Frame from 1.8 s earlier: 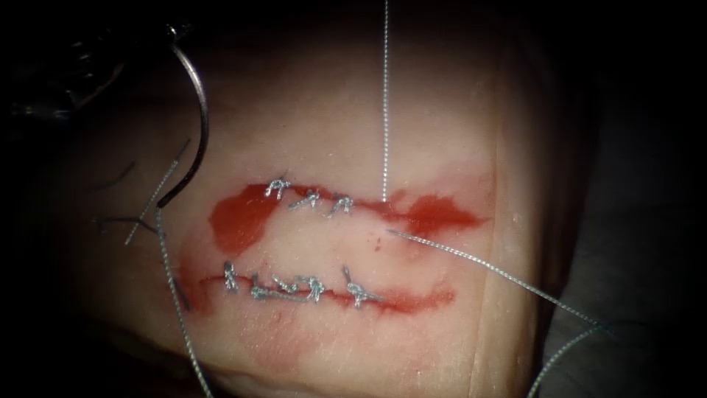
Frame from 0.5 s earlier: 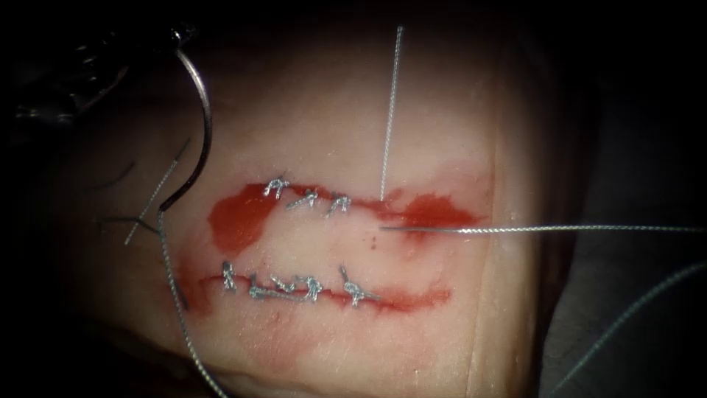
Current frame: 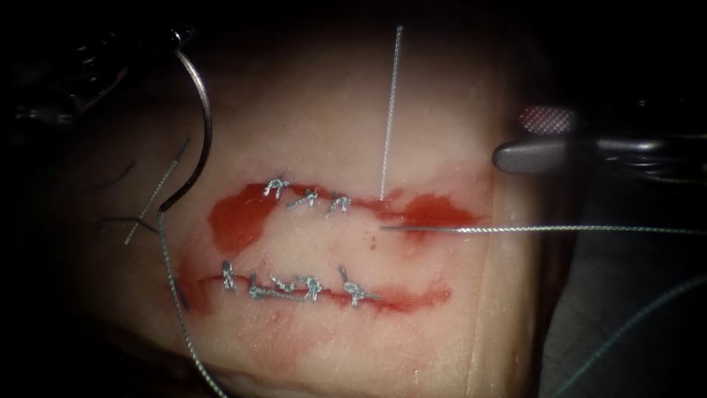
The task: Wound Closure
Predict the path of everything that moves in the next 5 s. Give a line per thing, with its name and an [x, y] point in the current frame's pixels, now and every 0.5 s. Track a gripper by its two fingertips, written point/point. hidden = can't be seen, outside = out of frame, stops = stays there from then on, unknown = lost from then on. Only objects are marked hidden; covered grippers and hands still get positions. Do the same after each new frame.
curved suture needle: [198, 130] [200, 134] [201, 135] [202, 135] [204, 137] [211, 138] [175, 142] [168, 161] [200, 191] [207, 197] [207, 197]
green braided suture thread: [425, 249] [425, 249] [425, 249] [427, 252] [428, 256] [430, 257] [411, 256] [403, 248] [412, 237] [428, 234] [431, 234]
left gripper: [188, 31]/[186, 40] [193, 32]/[191, 41] [195, 34]/[193, 42] [197, 34]/[195, 43] [200, 36]/[198, 45] [213, 46]/[211, 55] [196, 67]/[195, 76] [192, 104]/[190, 113] [213, 149]/[208, 158] [367, 195]/[351, 319] [484, 248]/[452, 380]
right gripper: [494, 158]/[520, 116] [421, 237]/[439, 190] [417, 242]/[419, 219] [429, 246]/[427, 235] [474, 254]/[472, 247] [498, 262]/[495, 252] [466, 146]/[471, 125] [447, 68]/[455, 41] [449, 69]/[455, 42] [510, 49]/[508, 23] [514, 52]/[511, 25]

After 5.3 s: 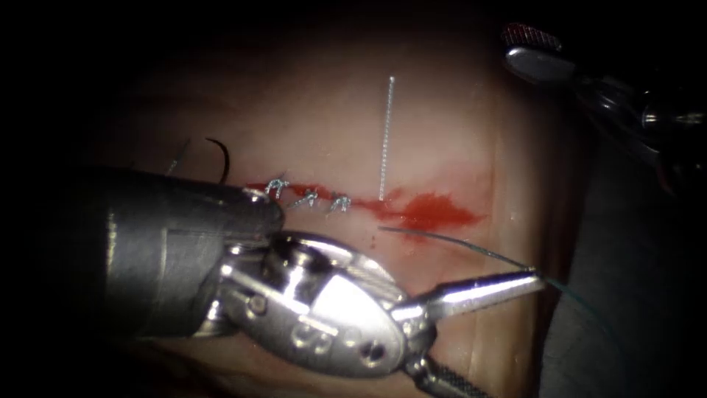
green braided suture thread: [431, 234] [431, 234] [433, 238] [300, 186] [224, 162] [231, 179] [228, 168] [234, 156] [241, 170] [240, 175] [235, 171]
left gripper: [545, 281]/[503, 397] [636, 279]/[579, 394] [658, 341]/[647, 360] [486, 188]/[483, 206] [364, 83]/[365, 98] [316, 47]/[318, 58] [317, 39]/[320, 50] [328, 64]/[331, 76] [326, 103]/[329, 114] [323, 134]/[326, 146] [321, 159]/[324, 172]
right gripper: [506, 59]/[504, 31] [499, 55]/[497, 31] [497, 51]/[496, 28] [449, 110]/[449, 82] [391, 143]/[392, 119] [316, 138]/[318, 128] [272, 170]/[282, 149] [255, 212]/[262, 161] [273, 182]/[278, 151] [298, 147]/[303, 132] [323, 122]/[328, 112]

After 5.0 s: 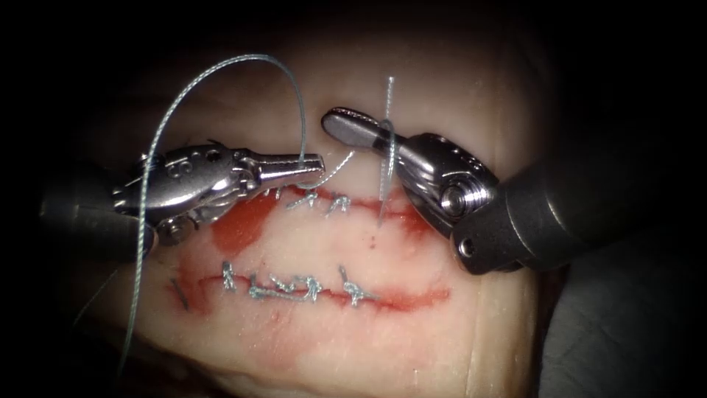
green braided suture thread: [235, 171] [235, 160] [241, 155] [247, 164] [249, 179] [246, 190] [251, 212] [267, 221] [279, 223] [279, 230] [275, 230]
left gripper: [321, 159]/[324, 172] [368, 122]/[369, 135] [364, 102]/[366, 116] [353, 109]/[356, 123] [344, 136]/[346, 149] [341, 158]/[343, 170] [335, 170]/[336, 181] [352, 159]/[353, 171] [362, 153]/[364, 166] [370, 169]/[372, 180] [371, 168]/[374, 180]
right gripper: [323, 122]/[328, 112] [280, 167]/[305, 139] [267, 188]/[284, 159] [278, 183]/[284, 171] [301, 168]/[304, 159] [315, 146]/[320, 137] [309, 144]/[315, 135] [332, 144]/[339, 137] [358, 138]/[364, 133] [363, 145]/[369, 140] [361, 154]/[368, 148]

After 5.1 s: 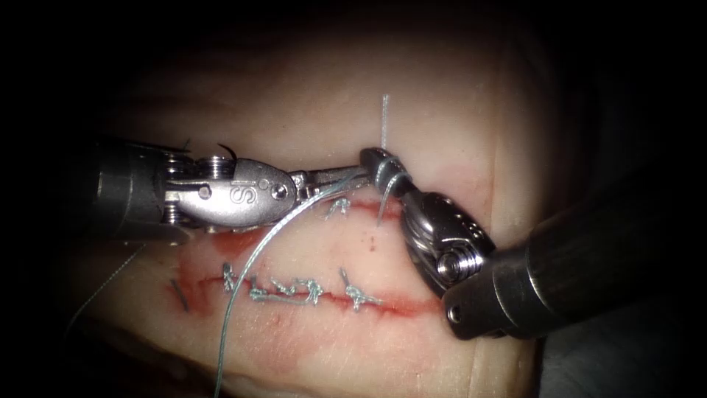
green braided suture thread: [274, 230] [280, 230] [285, 237] [287, 236] [287, 233] [287, 233] [288, 232] [292, 235] stops
right gripper: [360, 156]/[368, 149] [365, 157]/[374, 150] [359, 161]/[368, 155] [360, 155]/[368, 150] [346, 134]/[353, 129] [352, 140]/[360, 136] [365, 138]/[377, 135] [362, 143]/[382, 139] [369, 143]/[391, 142] [380, 142]/[402, 143] [382, 137]/[406, 138]

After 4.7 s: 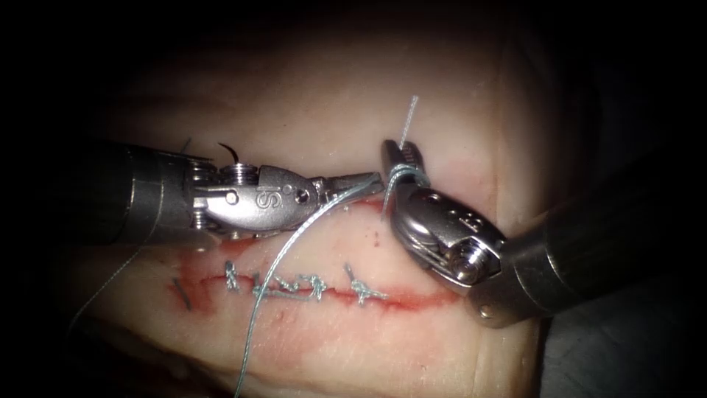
green braided suture thread: [295, 234] [294, 233] [294, 232] [294, 231] [291, 230] [279, 218] [270, 195] [271, 191] [280, 182] [287, 182] [293, 186]
left gripper: [380, 176]/[382, 188] [382, 175]/[383, 187] [383, 174]/[384, 186] [383, 173]/[384, 185] [380, 173]/[381, 186] [365, 151]/[367, 163] [335, 91]/[340, 102] [331, 81]/[336, 91] [362, 36]/[366, 46] [374, 16]/[378, 22] [380, 5]/[383, 6]
right gripper: [386, 142]/[407, 143] [380, 134]/[406, 135] [374, 126]/[405, 127] [372, 121]/[402, 122] [366, 124]/[390, 125] [363, 137]/[372, 133] [383, 159]/[390, 153] [393, 186]/[399, 177] [369, 213]/[373, 204] [348, 238]/[353, 229] [330, 262]/[335, 253]

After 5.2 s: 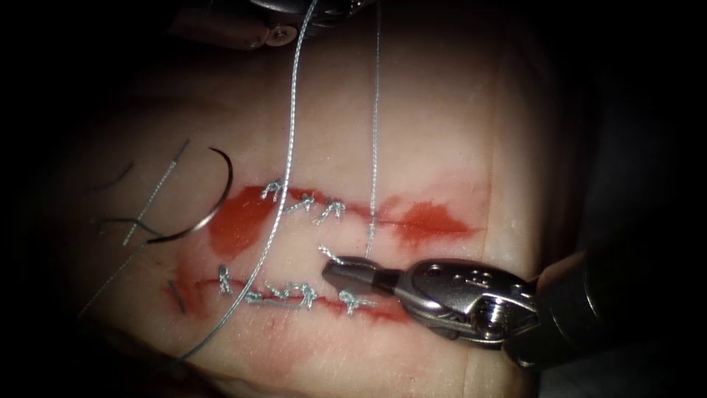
green braided suture thread: [296, 188] [312, 199] [328, 210] [334, 214] [331, 216] [324, 203] [287, 195] [273, 193] [264, 193] [255, 193] [246, 193]
left gripper: [382, 0]/[386, 0] [391, 0]/[394, 3] [400, 0]/[403, 5] [405, 0]/[407, 7] [405, 0]/[407, 8] [392, 3]/[394, 11] [375, 1]/[378, 10] [356, 6]/[358, 14] [360, 16]/[362, 25] [371, 26]/[373, 36] [355, 64]/[358, 75]
right gripper: [323, 272]/[328, 262] [326, 266]/[331, 257] [329, 261]/[333, 252] [323, 268]/[328, 258] [317, 275]/[323, 265] [338, 302]/[351, 263] [383, 272]/[384, 217] [379, 208]/[380, 160] [342, 165]/[347, 130] [300, 129]/[307, 108] [284, 107]/[293, 95]

